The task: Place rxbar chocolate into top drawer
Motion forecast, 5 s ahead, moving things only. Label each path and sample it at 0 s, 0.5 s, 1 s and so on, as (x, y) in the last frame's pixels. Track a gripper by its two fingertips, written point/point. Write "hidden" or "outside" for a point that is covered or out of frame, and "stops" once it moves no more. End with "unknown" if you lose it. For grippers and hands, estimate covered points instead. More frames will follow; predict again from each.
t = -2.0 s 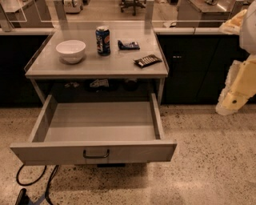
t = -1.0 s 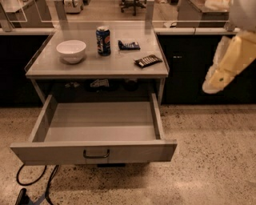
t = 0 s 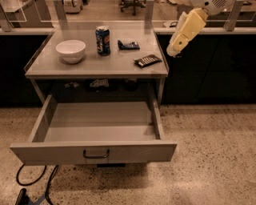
robot gripper with yellow fingers: (171, 53)/(169, 0) (174, 51)/(173, 0) (184, 47)/(186, 1) (178, 52)/(182, 16) (172, 56)/(176, 24) (166, 60)/(171, 31) (155, 68)/(160, 45) (151, 71)/(157, 48) (149, 69)/(157, 48) (148, 66)/(160, 47) (146, 65)/(160, 48)

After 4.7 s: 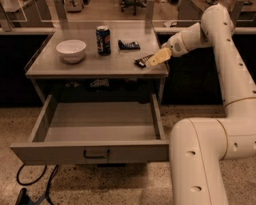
dark chocolate rxbar: (148, 61) (148, 61) (148, 61) (148, 61) (147, 62) (146, 64) (145, 65) (142, 62) (134, 45) (136, 45) (153, 60)
robot gripper with yellow fingers: (148, 65)/(162, 48) (145, 65)/(159, 49) (140, 67)/(155, 51) (136, 68)/(151, 53) (136, 68)/(146, 57) (136, 66)/(141, 61) (136, 65)/(139, 62) (133, 62)/(135, 59) (125, 45)/(128, 42) (126, 44)/(128, 42) (144, 58)/(146, 54)

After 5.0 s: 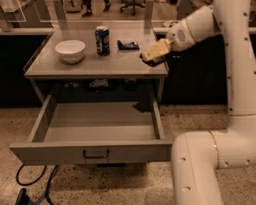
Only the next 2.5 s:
dark chocolate rxbar: (153, 60) (158, 64) (154, 81) (140, 113) (132, 127) (131, 125)
robot gripper with yellow fingers: (144, 58)/(146, 54) (149, 62)/(151, 59) (151, 70)/(153, 67) (149, 84)/(150, 80) (144, 90)/(144, 87) (141, 90)/(141, 86)

